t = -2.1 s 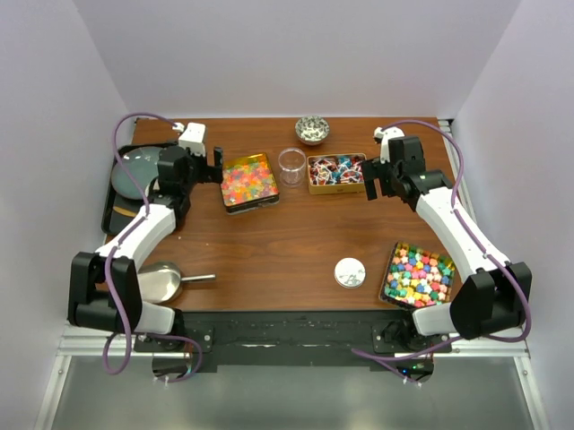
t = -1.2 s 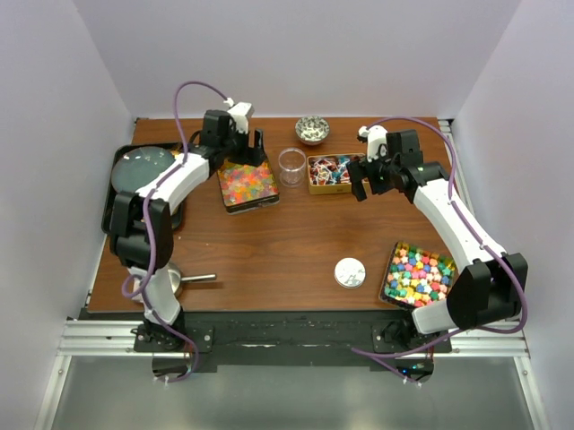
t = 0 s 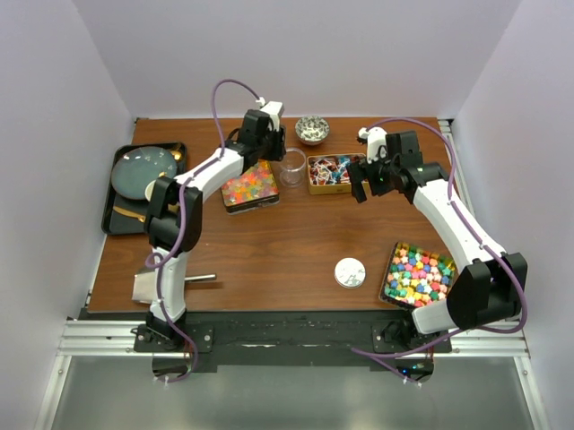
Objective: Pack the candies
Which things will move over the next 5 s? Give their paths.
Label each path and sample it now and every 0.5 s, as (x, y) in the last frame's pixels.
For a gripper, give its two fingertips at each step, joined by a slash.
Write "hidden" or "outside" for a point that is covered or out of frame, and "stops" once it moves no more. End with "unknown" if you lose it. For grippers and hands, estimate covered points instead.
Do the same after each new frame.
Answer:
clear plastic jar: (291, 168) (292, 171) (287, 192) (278, 228) (285, 245) (290, 245) stops
metal scoop: (164, 282) (164, 282) (164, 282) (164, 282) (164, 282) (164, 282) (164, 282) (164, 282) (166, 286) (176, 282) (196, 260)
robot's left gripper: (274, 151)/(284, 152) (278, 159)/(280, 160) (279, 164)/(279, 164) (276, 209)/(276, 209) (285, 224)/(285, 226) (250, 192)/(262, 212) (170, 213)/(179, 232) (167, 243)/(171, 259) (172, 259)/(173, 273) (178, 272)/(178, 272) (199, 239)/(199, 239)
robot's right gripper: (353, 193)/(380, 180) (355, 197)/(382, 184) (356, 198)/(383, 185) (355, 203)/(380, 188) (358, 218)/(382, 202) (356, 218)/(378, 202) (348, 208)/(370, 192) (343, 207)/(364, 190) (343, 209)/(364, 191) (338, 208)/(359, 189) (296, 210)/(300, 181)

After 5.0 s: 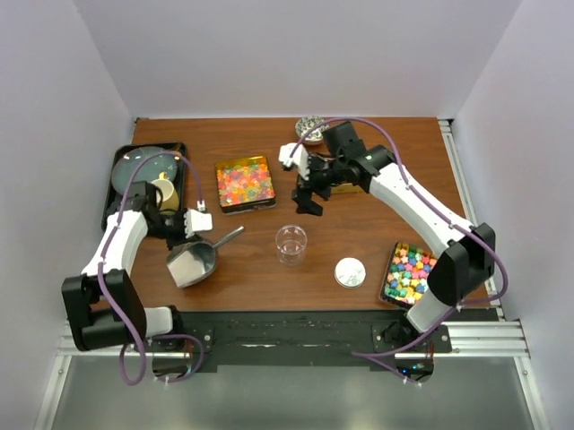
metal scoop: (196, 260) (217, 248) (227, 242) (231, 237) (232, 231) (242, 226) (266, 187) (276, 181) (289, 175) (296, 165) (294, 164)
square tin of gummy candies: (247, 184) (247, 184) (247, 184) (247, 184) (247, 184) (247, 183) (247, 173) (248, 172) (248, 172) (254, 178) (265, 190)
robot's left gripper: (199, 240)/(199, 240) (219, 229)/(219, 229) (230, 222)/(230, 222) (235, 216)/(235, 216) (237, 211)/(237, 211) (231, 177)/(241, 195) (224, 155)/(241, 165) (229, 173)/(245, 179) (213, 172)/(227, 173) (224, 183)/(231, 185) (236, 199)/(248, 204)
robot's right gripper: (297, 210)/(301, 181) (267, 216)/(258, 188) (259, 220)/(249, 198) (257, 220)/(250, 204) (257, 216)/(253, 209) (266, 218)/(264, 212) (295, 184)/(296, 178) (298, 180)/(300, 174) (313, 180)/(314, 174) (319, 167)/(321, 161) (315, 162)/(315, 156)

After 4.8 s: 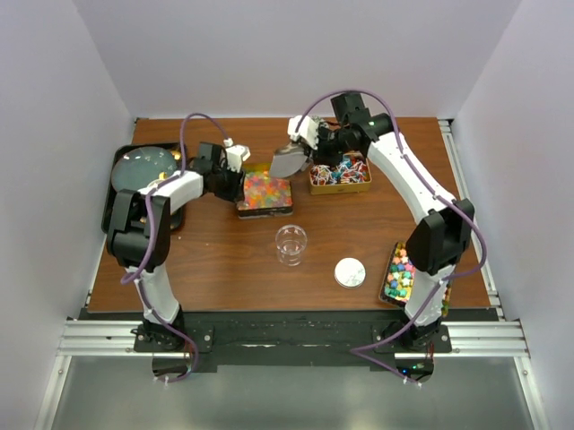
metal scoop: (292, 159) (298, 175) (289, 183) (285, 187) (278, 192) stops
robot's left gripper: (236, 196)/(243, 199) (225, 193)/(244, 199) (202, 210)/(222, 211) (212, 213)/(229, 214) (225, 208)/(239, 208) (233, 205)/(245, 205) (232, 206)/(244, 207) (230, 210)/(243, 211) (230, 210)/(243, 212) (229, 211)/(241, 213) (225, 214)/(237, 216)
robot's right gripper: (315, 162)/(316, 156) (318, 166)/(316, 160) (307, 168)/(304, 163) (311, 167)/(308, 162) (304, 176)/(301, 171) (301, 184)/(299, 179) (304, 193)/(303, 187) (301, 199)/(301, 190) (302, 196)/(302, 191) (302, 198)/(302, 193) (301, 202)/(302, 197)

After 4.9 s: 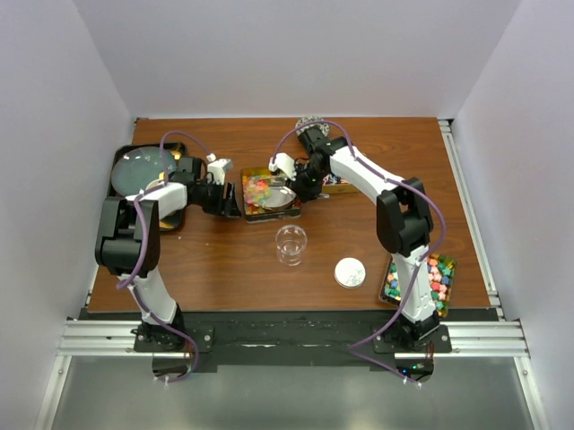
metal scoop: (277, 193) (275, 194) (280, 183) (288, 172) (288, 177) (279, 184) (269, 192) stops
robot's left gripper: (228, 213)/(240, 215) (222, 210)/(234, 213) (221, 204)/(234, 208) (223, 199)/(235, 202) (222, 189)/(235, 193) (223, 193)/(236, 197) (224, 199)/(237, 202) stops
robot's right gripper: (302, 201)/(302, 196) (298, 205)/(299, 201) (299, 200)/(302, 196) (311, 181)/(315, 177) (307, 189)/(310, 185) (301, 199)/(303, 194) (290, 200)/(291, 194) (289, 200)/(290, 193) (288, 199)/(289, 191) (288, 198)/(289, 191) (292, 199)/(294, 187)

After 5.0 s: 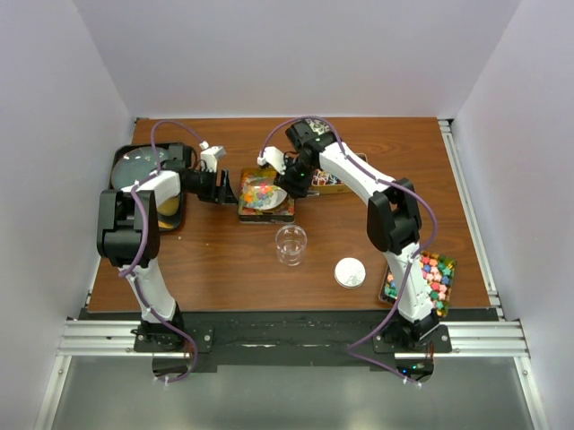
metal scoop: (268, 194) (269, 194) (270, 190) (271, 193) (270, 193) (270, 196) (269, 191) (274, 184) (278, 166) (279, 152) (282, 154)
robot's left gripper: (225, 200)/(237, 202) (225, 201)/(238, 203) (225, 201)/(238, 203) (226, 201)/(238, 203) (226, 201)/(238, 204) (226, 202)/(238, 204) (224, 206)/(236, 208) (214, 195)/(228, 201) (228, 196)/(242, 204) (217, 181)/(231, 186) (232, 170)/(235, 166)
robot's right gripper: (294, 197)/(296, 185) (301, 198)/(304, 186) (303, 205)/(305, 196) (302, 202)/(304, 191) (299, 198)/(300, 194) (300, 206)/(301, 202) (297, 206)/(298, 202) (296, 204)/(299, 200) (297, 187)/(300, 183) (301, 162)/(306, 158) (309, 172)/(313, 167)

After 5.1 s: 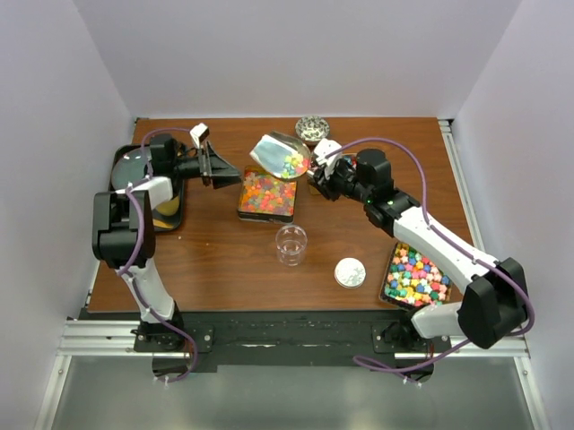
metal scoop: (283, 157) (273, 176) (260, 178) (257, 180) (256, 181) (278, 171) (299, 181) (317, 225) (317, 232) stops
robot's left gripper: (240, 179)/(240, 173) (240, 172)/(239, 166) (241, 171)/(241, 169) (238, 169)/(238, 169) (239, 171)/(239, 171) (229, 171)/(227, 162) (221, 169)/(234, 168) (214, 192)/(232, 193) (215, 196)/(233, 196) stops
robot's right gripper: (308, 180)/(312, 175) (299, 194)/(302, 188) (288, 196)/(290, 190) (285, 194)/(287, 188) (279, 197)/(281, 191) (295, 191)/(298, 185) (324, 199)/(326, 192) (346, 232)/(346, 226) (346, 230)/(345, 224) (345, 222)/(344, 216) (347, 216)/(345, 209)

